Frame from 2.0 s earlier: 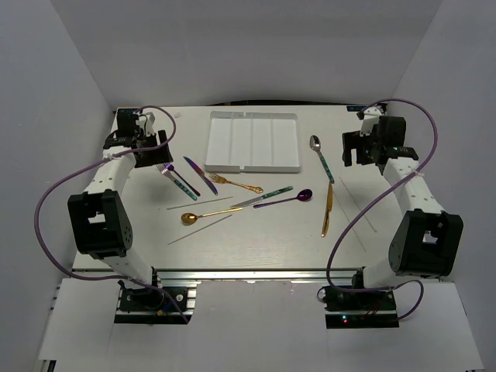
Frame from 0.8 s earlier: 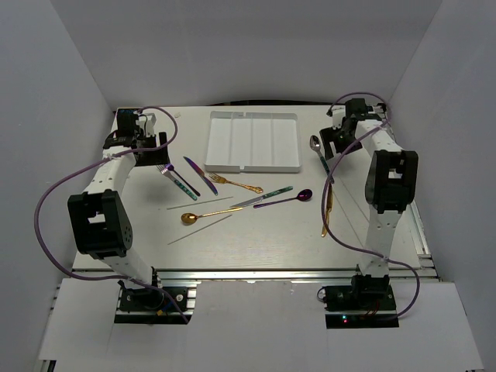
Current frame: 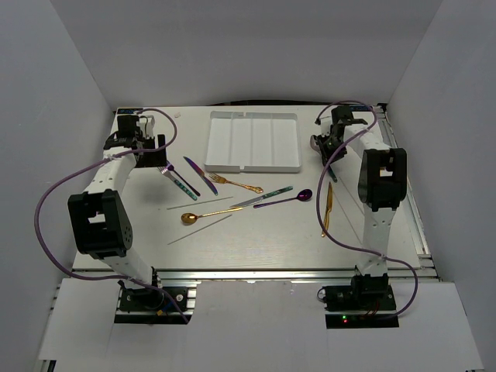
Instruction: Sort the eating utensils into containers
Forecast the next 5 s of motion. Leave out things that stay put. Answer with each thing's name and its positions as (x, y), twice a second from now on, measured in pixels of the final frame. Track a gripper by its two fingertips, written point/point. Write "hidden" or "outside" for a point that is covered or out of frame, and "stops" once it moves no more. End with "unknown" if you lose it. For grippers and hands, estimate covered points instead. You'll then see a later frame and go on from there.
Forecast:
silver spoon with green handle: (323, 158) (322, 157) (300, 114) (287, 129) (286, 140) stops
robot's left gripper: (144, 165)/(165, 164) (144, 167)/(165, 165) (142, 162)/(164, 160) (140, 156)/(163, 153) (143, 160)/(166, 157) (145, 157)/(168, 155) (231, 170)/(242, 184) (274, 199)/(278, 208) (283, 195)/(285, 201) (286, 201)/(287, 204) (290, 202)/(291, 204)
robot's right gripper: (324, 165)/(328, 164) (325, 163)/(327, 163) (298, 121)/(300, 122) (282, 140)/(284, 140) (278, 139)/(289, 142) (290, 138)/(302, 139) (317, 170)/(330, 169) (369, 155)/(385, 158) (369, 156)/(384, 159) (373, 157)/(387, 161) (375, 163)/(388, 166)

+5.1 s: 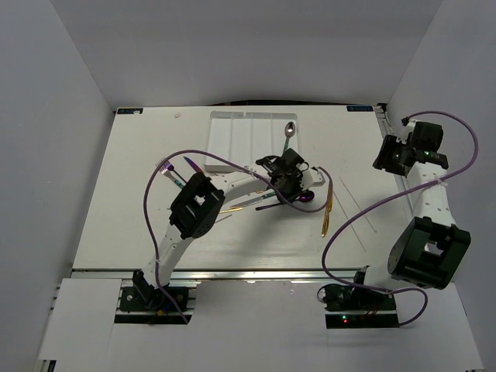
purple spoon: (287, 202) (286, 204) (279, 189) (280, 145) (281, 133) (285, 132) (288, 140) (292, 143) stops
robot's left gripper: (291, 202)/(291, 203) (292, 204)/(292, 204) (280, 212)/(280, 212) (277, 120)/(277, 120) (283, 128)/(283, 128) (286, 125)/(286, 125) (281, 140)/(288, 139) (240, 97)/(250, 96) (194, 165)/(211, 169) (161, 167)/(179, 163) (149, 175)/(167, 166)
robot's right gripper: (375, 164)/(388, 167) (377, 166)/(390, 169) (378, 164)/(390, 167) (378, 163)/(391, 167) (377, 164)/(390, 169) (378, 165)/(391, 169) (378, 163)/(392, 168) (375, 158)/(390, 163) (350, 159)/(374, 159) (254, 189)/(256, 175) (214, 215)/(212, 205)

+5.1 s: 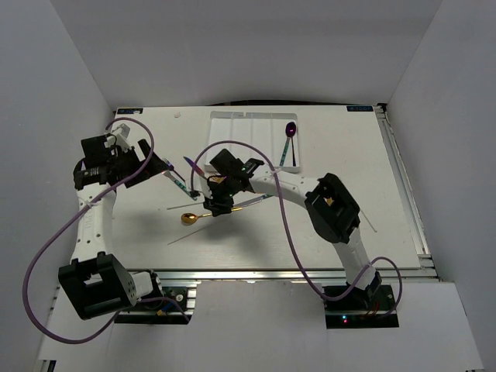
gold spoon: (210, 215) (210, 214) (209, 212) (211, 214) (238, 177) (275, 135) (290, 135) (294, 143) stops
robot's left gripper: (149, 175)/(168, 166) (150, 176)/(169, 167) (149, 177)/(168, 168) (149, 176)/(167, 167) (148, 168)/(166, 161) (163, 162)/(185, 161) (157, 158)/(180, 156) (158, 160)/(180, 158) (163, 156)/(184, 155) stops
robot's right gripper: (212, 216)/(211, 206) (203, 214)/(202, 205) (203, 215)/(202, 213) (204, 215)/(204, 215) (210, 180)/(210, 180) (285, 120)/(285, 120) (289, 132)/(289, 132) (286, 133)/(294, 135) (275, 166)/(284, 149) (269, 194)/(267, 175) (272, 199)/(270, 193)

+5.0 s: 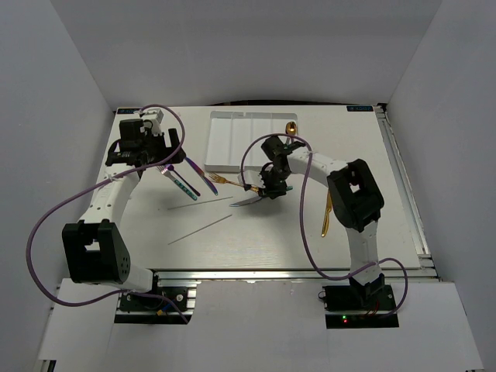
silver knife with green handle: (261, 197) (263, 211) (262, 176) (263, 131) (262, 138) (259, 143) stops
robot's left gripper: (163, 156)/(185, 154) (162, 156)/(184, 154) (159, 152)/(182, 150) (156, 151)/(179, 150) (156, 154)/(179, 152) (158, 166)/(181, 162) (156, 173)/(178, 166) (148, 175)/(171, 168) (146, 178)/(169, 172) (145, 179)/(168, 173) (143, 182)/(166, 175)
robot's right gripper: (272, 199)/(270, 191) (273, 209)/(272, 207) (269, 144)/(270, 143) (263, 137)/(265, 137) (262, 144)/(263, 145) (257, 144)/(264, 145) (272, 128)/(283, 128) (322, 200)/(333, 201) (323, 220)/(335, 222) (321, 210)/(330, 211) (327, 211)/(329, 212)

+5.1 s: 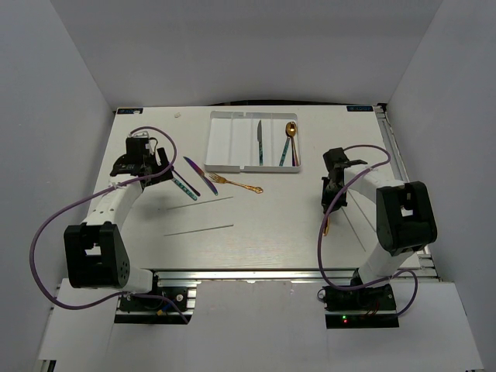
gold knife: (328, 208) (325, 208) (300, 159) (262, 117) (256, 134) (257, 143) stops
robot's left gripper: (143, 182)/(166, 175) (143, 182)/(166, 175) (145, 177)/(168, 171) (146, 167)/(170, 162) (146, 166)/(170, 161) (148, 168)/(171, 162) (168, 168)/(183, 162) (188, 172)/(198, 168) (196, 176)/(207, 173) stops
robot's right gripper: (328, 212)/(328, 212) (325, 212)/(327, 213) (306, 171)/(308, 171) (260, 124)/(262, 123) (256, 140)/(257, 140) (255, 146)/(260, 146) (256, 125)/(270, 125) (288, 120)/(304, 120) (301, 120)/(318, 121) (310, 123)/(327, 125) (312, 124)/(328, 125)

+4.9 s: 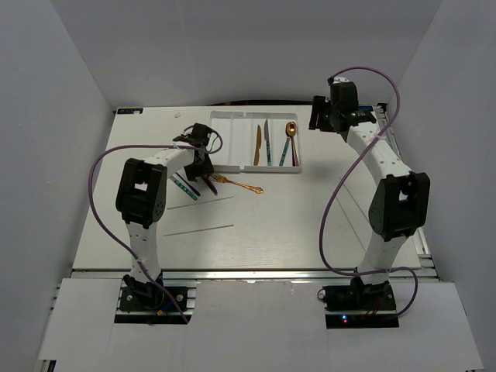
iridescent purple knife: (201, 175) (194, 180) (187, 174) (192, 160) (245, 124) (263, 130) (261, 139) (263, 146) stops
robot's left gripper: (195, 180)/(206, 176) (193, 182)/(194, 181) (186, 177)/(188, 176) (188, 165)/(190, 164) (247, 116)/(249, 116) (262, 131)/(264, 132) (259, 144)/(261, 143) (253, 139)/(265, 138) (153, 134)/(166, 127) (165, 182)/(177, 176) (169, 186)/(179, 180)
robot's right gripper: (311, 124)/(327, 125) (318, 124)/(333, 126) (318, 124)/(332, 126) (317, 124)/(330, 125) (317, 124)/(330, 125) (318, 124)/(331, 125) (318, 124)/(331, 125) (316, 124)/(333, 126) (313, 129)/(336, 130) (315, 133)/(338, 133) (317, 134)/(340, 133)

